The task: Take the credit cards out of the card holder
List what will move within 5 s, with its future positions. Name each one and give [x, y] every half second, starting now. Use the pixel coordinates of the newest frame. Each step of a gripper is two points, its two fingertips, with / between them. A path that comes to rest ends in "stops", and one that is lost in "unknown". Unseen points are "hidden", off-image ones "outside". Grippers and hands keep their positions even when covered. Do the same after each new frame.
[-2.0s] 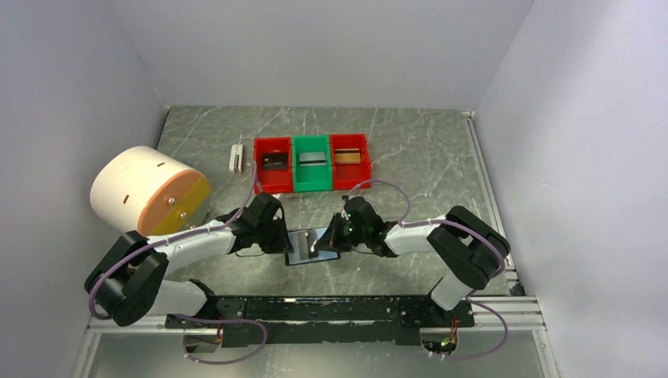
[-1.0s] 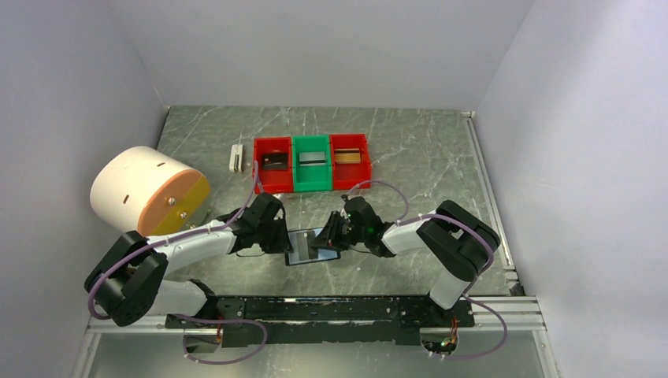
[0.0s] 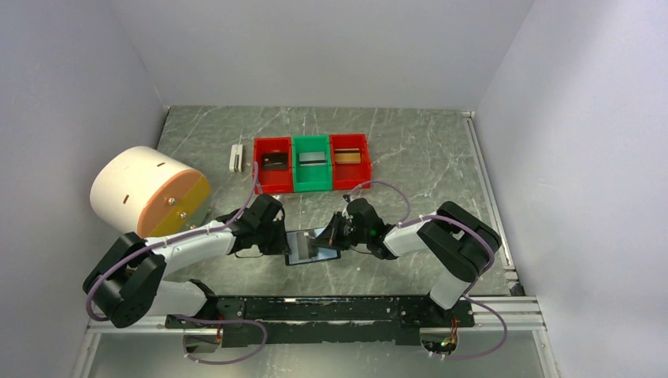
black credit card with gold chip: [308, 245] [308, 245] [308, 245] [308, 245] [308, 245] [310, 244] [309, 245] [314, 239] [318, 232] [311, 218] [288, 184]
robot's left gripper: [288, 252]/[290, 252] [295, 234]/[303, 233] [294, 249]/[299, 248] [296, 251]/[299, 250] [295, 251]/[297, 251] [294, 252]/[296, 251] [296, 252]/[297, 251] [294, 250]/[296, 250] [284, 239]/[291, 238] [263, 229]/[280, 225] [236, 206]/[263, 199]
robot's right gripper: [314, 242]/[314, 243] [314, 243]/[314, 243] [313, 243]/[315, 244] [310, 243]/[314, 246] [313, 245]/[313, 245] [315, 244]/[316, 245] [311, 243]/[314, 245] [317, 237]/[317, 237] [323, 231]/[323, 231] [318, 217]/[319, 217] [295, 189]/[295, 189]

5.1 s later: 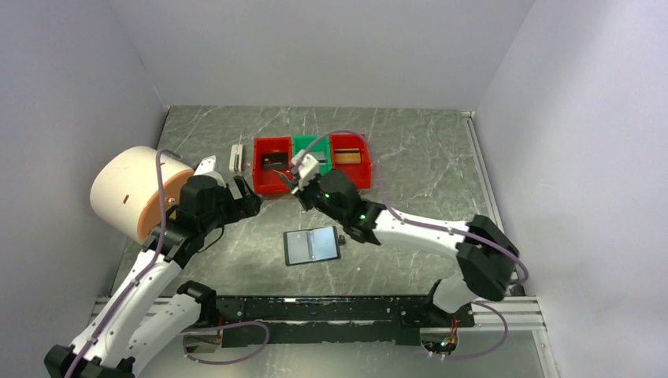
black credit card with gold chip: [284, 179] [261, 174] hidden hidden hidden hidden hidden [276, 162] stops
robot's left gripper: [233, 206]/[260, 199] [217, 205]/[246, 198] [210, 206]/[239, 197] [209, 206]/[238, 197] [208, 206]/[237, 196] [208, 206]/[237, 196] [209, 206]/[238, 197] stops
robot's right gripper: [290, 183]/[290, 183] [266, 166]/[266, 166] [270, 162]/[270, 162] [273, 157]/[273, 157] [276, 158]/[277, 155] [274, 163]/[276, 157] [271, 162]/[276, 153] [285, 159]/[306, 147] [297, 228]/[319, 223] [293, 245]/[316, 240] [291, 249]/[311, 244]

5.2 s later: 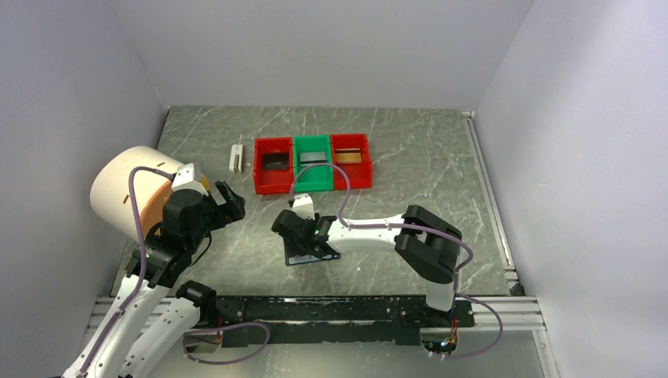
robot's left gripper: [213, 208]/[243, 198] [213, 208]/[243, 198] [228, 207]/[256, 202] [272, 219]/[292, 218] [294, 237]/[313, 234] [295, 242]/[314, 234] [299, 240]/[316, 234] [314, 240]/[329, 236] [327, 234]/[343, 232] [291, 219]/[313, 214] [247, 230]/[270, 217]
robot's right gripper: [292, 248]/[311, 243] [297, 244]/[306, 242] [300, 243]/[307, 242] [303, 242]/[308, 243] [304, 243]/[308, 244] [305, 243]/[309, 245] [309, 244]/[315, 247] [327, 242]/[336, 247] [345, 233]/[356, 239] [328, 231]/[341, 234] [293, 242]/[311, 238]

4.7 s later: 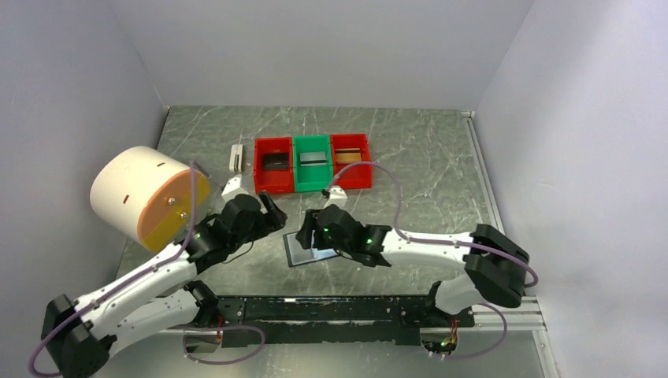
robot's left gripper: [263, 225]/[286, 215] [240, 234]/[263, 221] [239, 234]/[262, 221] [241, 234]/[265, 221] [253, 234]/[276, 224] [267, 235]/[290, 226] [278, 237]/[300, 229] [255, 236]/[278, 223] [237, 238]/[259, 222] [236, 238]/[259, 223] [262, 235]/[284, 223]
robot's right gripper: [298, 235]/[314, 234] [290, 247]/[309, 241] [293, 250]/[312, 244] [299, 245]/[306, 243] [304, 242]/[304, 242] [308, 245]/[308, 245] [308, 243]/[308, 243] [290, 243]/[308, 240] [290, 250]/[312, 242] [293, 247]/[310, 242] [298, 241]/[311, 241]

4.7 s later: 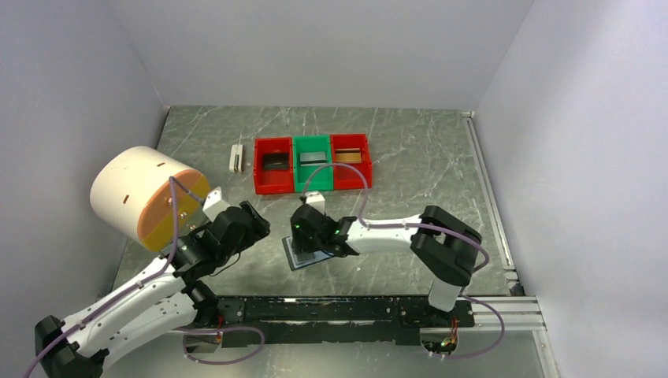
robot's left gripper: [245, 236]/[268, 222] [281, 235]/[302, 224] [302, 234]/[315, 223] [313, 232]/[321, 224] [321, 233]/[332, 225] [311, 228]/[325, 221] [318, 234]/[331, 229] [317, 244]/[332, 240] [319, 244]/[323, 243] [318, 243]/[319, 243] [313, 238]/[314, 238]
robot's right gripper: [295, 245]/[311, 241] [299, 240]/[311, 241] [302, 237]/[314, 240] [309, 234]/[327, 237] [334, 231]/[348, 233] [330, 234]/[337, 235] [335, 242]/[339, 243] stops

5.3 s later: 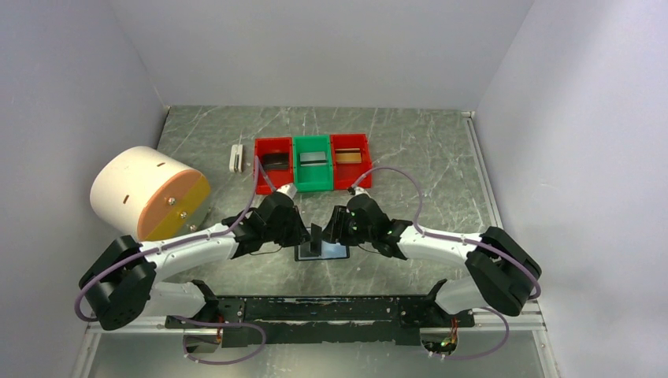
dark grey credit card: [316, 238] [310, 236] [306, 224] [309, 223] [310, 219] [313, 210] [304, 183] [275, 170] hidden hidden hidden
robot's left gripper: [311, 238]/[312, 238] [304, 232]/[305, 232] [299, 225]/[299, 224] [301, 224]/[302, 224] [299, 221]/[301, 221] [274, 214]/[292, 209] [235, 212]/[263, 202] [212, 212]/[241, 199] [206, 205]/[234, 192] stops
robot's right gripper: [320, 236]/[331, 238] [317, 231]/[329, 234] [307, 225]/[316, 229] [308, 222]/[313, 223] [310, 217]/[310, 217] [314, 210]/[314, 210] [304, 180]/[304, 180] [276, 160]/[276, 160] [274, 163]/[274, 163] [272, 160]/[273, 157] [272, 162]/[274, 153]

